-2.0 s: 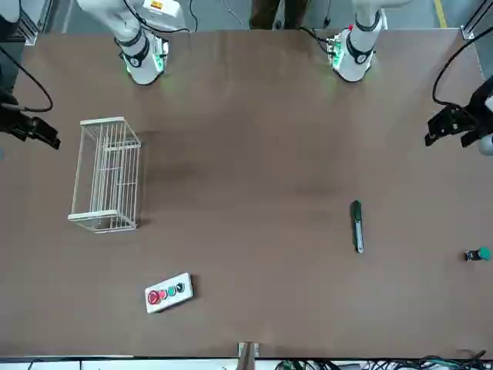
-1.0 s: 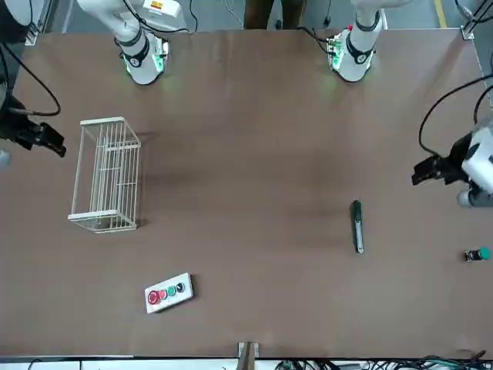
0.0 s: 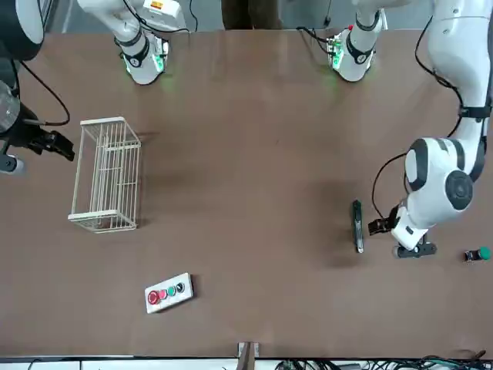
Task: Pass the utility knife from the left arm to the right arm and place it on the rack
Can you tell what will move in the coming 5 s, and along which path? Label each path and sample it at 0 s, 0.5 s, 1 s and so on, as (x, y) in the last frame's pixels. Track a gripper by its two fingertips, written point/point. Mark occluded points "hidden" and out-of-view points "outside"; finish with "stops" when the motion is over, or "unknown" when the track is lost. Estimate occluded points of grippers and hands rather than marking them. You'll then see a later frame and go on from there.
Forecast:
green and silver utility knife: (358, 226) (358, 226) (358, 226) (358, 226) (359, 226) (359, 227) (359, 227) (351, 227) (324, 225) (286, 195) (267, 162)
left gripper: (72, 161)/(75, 153) (72, 162)/(75, 154) (75, 162)/(77, 154) (77, 162)/(79, 153) (78, 162)/(81, 153) (80, 162)/(83, 153) (82, 162)/(85, 153) (99, 153)/(102, 143) (116, 142)/(125, 125) (132, 145)/(159, 124) (180, 152)/(193, 155)
right gripper: (371, 234)/(393, 231) (357, 234)/(375, 233) (352, 236)/(370, 234) (351, 237)/(366, 236) (354, 238)/(364, 237) (355, 239)/(365, 237) (357, 240)/(367, 237) (354, 244)/(363, 238) (330, 239)/(337, 229) (294, 208)/(300, 197) (275, 176)/(281, 165)

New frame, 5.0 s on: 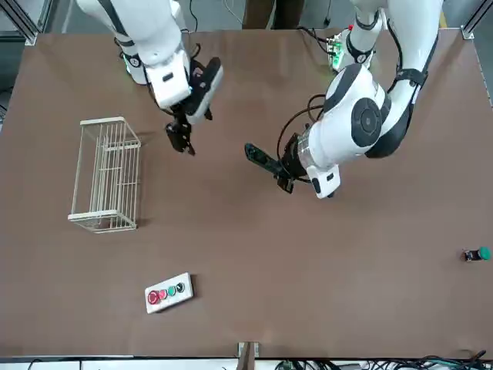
green and silver utility knife: (267, 162) (261, 152) (260, 150) (260, 150) (259, 149) (259, 149) (259, 149) (260, 151) (260, 152) (260, 155) (260, 159)
left gripper: (180, 152)/(193, 155) (215, 159)/(227, 161) (233, 154)/(244, 155) (239, 155)/(250, 157) (238, 160)/(250, 163) (236, 165)/(248, 169) (238, 165)/(250, 169) (246, 159)/(255, 162) (248, 159)/(256, 159) (246, 161)/(255, 161) (243, 163)/(253, 162)
right gripper: (275, 176)/(281, 165) (269, 166)/(275, 156) (268, 164)/(274, 154) (267, 164)/(273, 153) (267, 163)/(273, 153) (267, 163)/(273, 152) (267, 163)/(273, 152) (267, 164)/(273, 153) (268, 166)/(273, 152) (270, 172)/(273, 144) (278, 181)/(280, 138)

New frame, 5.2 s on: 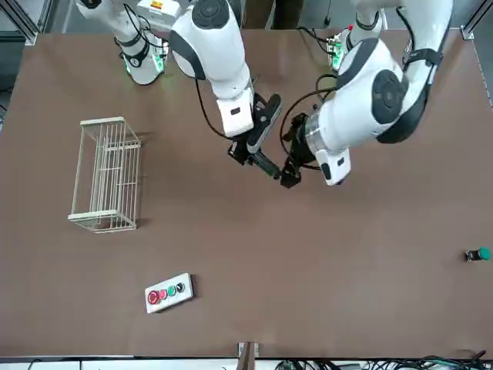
green and silver utility knife: (260, 160) (215, 159) (131, 156) (101, 152) (101, 161) (106, 172) stops
left gripper: (242, 164)/(252, 163) (200, 153)/(211, 151) (127, 148)/(138, 146) (98, 150)/(108, 148) (98, 160)/(108, 158) (103, 169)/(113, 169) (103, 172)/(114, 172) (84, 168)/(101, 167) (65, 163)/(89, 162) (45, 157)/(75, 156) (25, 146)/(58, 146)
right gripper: (283, 184)/(284, 137) (334, 194)/(341, 156) (394, 193)/(405, 159) (407, 165)/(411, 149) (406, 150)/(424, 141) (404, 140)/(440, 135) (414, 143)/(450, 136) (412, 144)/(448, 138) (411, 146)/(445, 139) stops

